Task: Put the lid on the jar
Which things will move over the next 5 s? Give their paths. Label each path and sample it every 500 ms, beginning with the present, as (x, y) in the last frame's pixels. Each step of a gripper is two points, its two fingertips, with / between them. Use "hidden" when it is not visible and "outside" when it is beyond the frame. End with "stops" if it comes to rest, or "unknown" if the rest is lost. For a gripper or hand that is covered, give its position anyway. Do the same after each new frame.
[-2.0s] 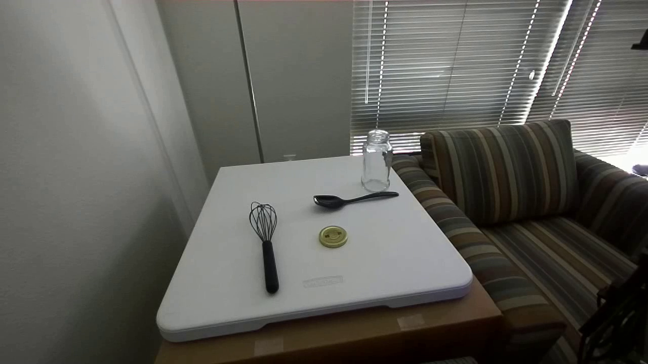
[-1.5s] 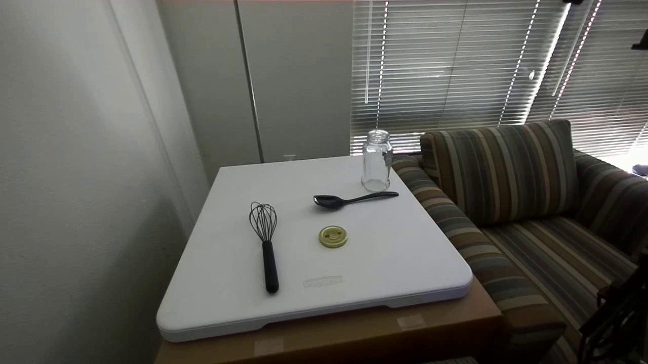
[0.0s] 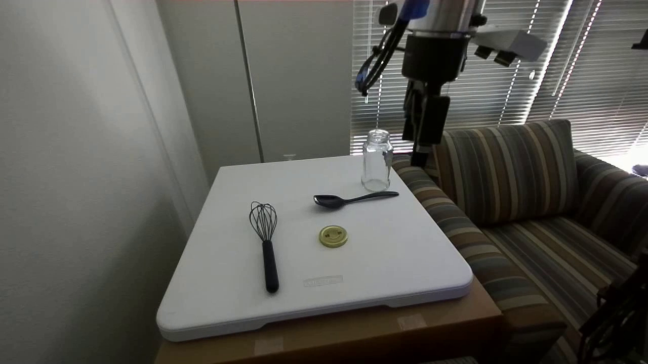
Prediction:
gripper: (406, 139)/(416, 162) (399, 150)/(408, 174) (404, 168)/(409, 192) (378, 199)/(378, 224) (361, 208)/(358, 235) (359, 206)/(357, 234) (351, 223)/(350, 249) (331, 214)/(326, 237) (326, 215)/(322, 233) (326, 220)/(323, 244) (327, 217)/(322, 244)

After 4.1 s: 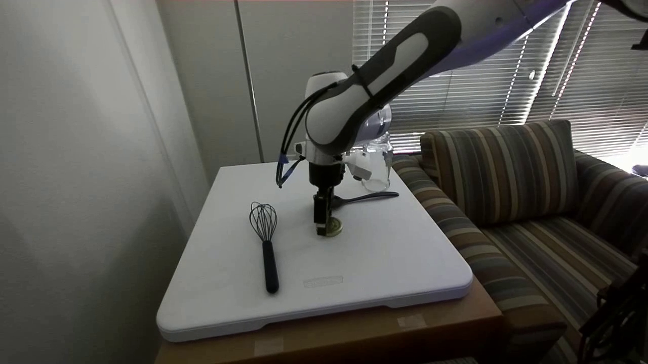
gold metal jar lid: (329, 226) (329, 227) (329, 229) (329, 229) (329, 229) (325, 225) (319, 220) (313, 215) (314, 183) (330, 133) (343, 112)
gripper: (327, 216)/(323, 234) (326, 220)/(322, 245) (327, 217)/(323, 243) (334, 213)/(328, 238) (334, 215)/(327, 238) (334, 216)/(327, 235) (330, 217)/(326, 234) (314, 219)/(313, 236) (312, 174)/(312, 190) (330, 129)/(331, 142) (343, 107)/(345, 118)

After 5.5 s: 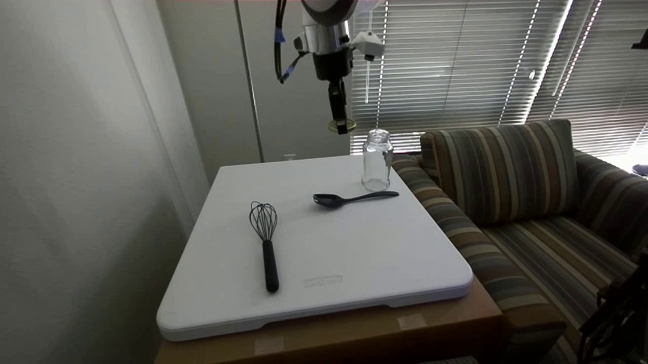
gold metal jar lid: (342, 125) (356, 121) (371, 116) (377, 121) (382, 126) (381, 127) (378, 128) stops
gripper: (343, 121)/(344, 133) (359, 121)/(355, 132) (375, 112)/(366, 121) (385, 112)/(373, 122) (389, 123)/(376, 132) (389, 125)/(375, 133) (386, 128)/(371, 134) stops

